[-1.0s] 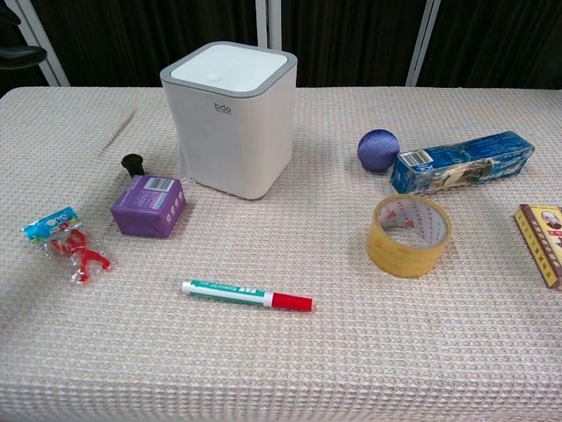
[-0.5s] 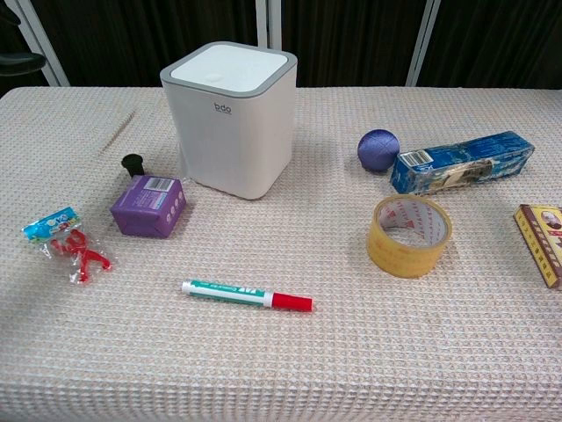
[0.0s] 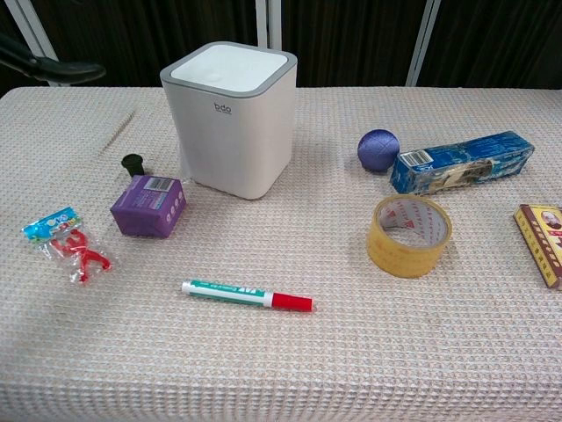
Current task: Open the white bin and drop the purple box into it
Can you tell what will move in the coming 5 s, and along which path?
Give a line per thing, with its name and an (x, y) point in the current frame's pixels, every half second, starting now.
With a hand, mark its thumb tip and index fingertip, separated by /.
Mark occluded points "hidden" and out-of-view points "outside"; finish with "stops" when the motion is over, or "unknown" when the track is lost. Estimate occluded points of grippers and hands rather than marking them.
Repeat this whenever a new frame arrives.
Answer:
white bin lid: (229, 68) (229, 68) (233, 62) (250, 31) stops
purple box: (148, 207) (148, 207) (148, 207) (148, 207) (148, 207) (148, 207) (149, 207) (146, 206) (120, 179) (78, 97) (182, 29)
five-fingered robot hand: (104, 71)/(81, 1) (208, 122)/(228, 60) (196, 122)/(212, 60) (161, 67)/(171, 0) outside (95, 224)/(126, 137) (124, 230)/(161, 149) (133, 219)/(171, 156) (110, 194)/(142, 141) (64, 112)/(97, 54) (171, 30)/(199, 9)

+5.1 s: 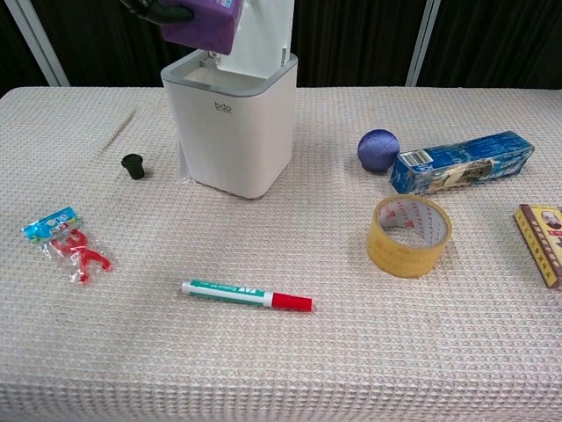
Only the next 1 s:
purple box: (203, 15) (215, 36) hidden
five-fingered robot hand: (192, 14)/(220, 0) (210, 41)/(235, 0) (153, 49)/(171, 0)

